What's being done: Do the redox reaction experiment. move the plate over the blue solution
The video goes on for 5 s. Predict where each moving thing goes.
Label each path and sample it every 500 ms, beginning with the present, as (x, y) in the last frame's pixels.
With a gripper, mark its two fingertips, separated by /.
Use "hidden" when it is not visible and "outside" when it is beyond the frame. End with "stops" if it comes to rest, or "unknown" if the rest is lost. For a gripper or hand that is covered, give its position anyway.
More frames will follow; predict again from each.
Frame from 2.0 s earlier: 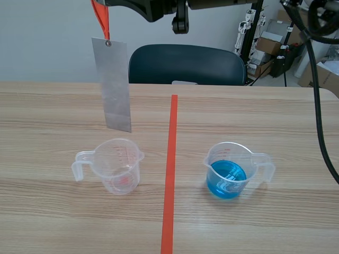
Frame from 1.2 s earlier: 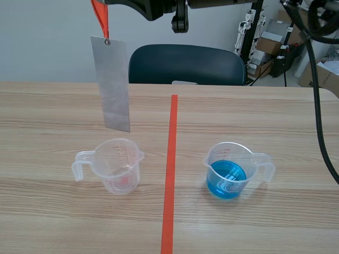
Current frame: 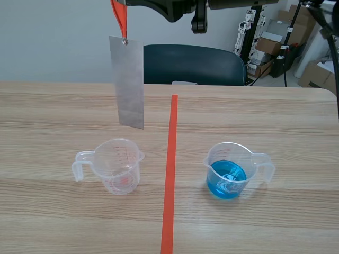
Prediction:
metal plate with orange strap: (129, 81) (170, 69) (212, 63) (258, 69) (290, 65) (296, 69) (303, 69) (263, 95) (256, 100) (249, 98) (244, 96)
robot's left gripper: outside outside outside outside outside outside outside (60, 191)/(60, 191) (107, 181)/(107, 181) (159, 180)/(159, 180) (186, 158)/(186, 158)
robot's right gripper: outside outside outside outside outside outside outside (274, 5)/(274, 5) (264, 23)/(264, 22) (262, 8)/(262, 8) (258, 7)/(258, 6)

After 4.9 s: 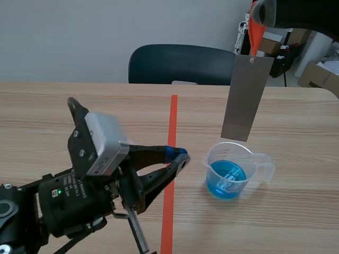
robot's left gripper: (184, 161)/(184, 161) (196, 150)/(196, 150) (200, 136)/(200, 136) (201, 135)/(201, 135) (201, 135)/(201, 135) (201, 135)/(201, 135) (201, 135)/(201, 135) (201, 135)/(201, 135) (201, 135)/(201, 135) (201, 134)/(201, 134) (201, 133)/(201, 133)

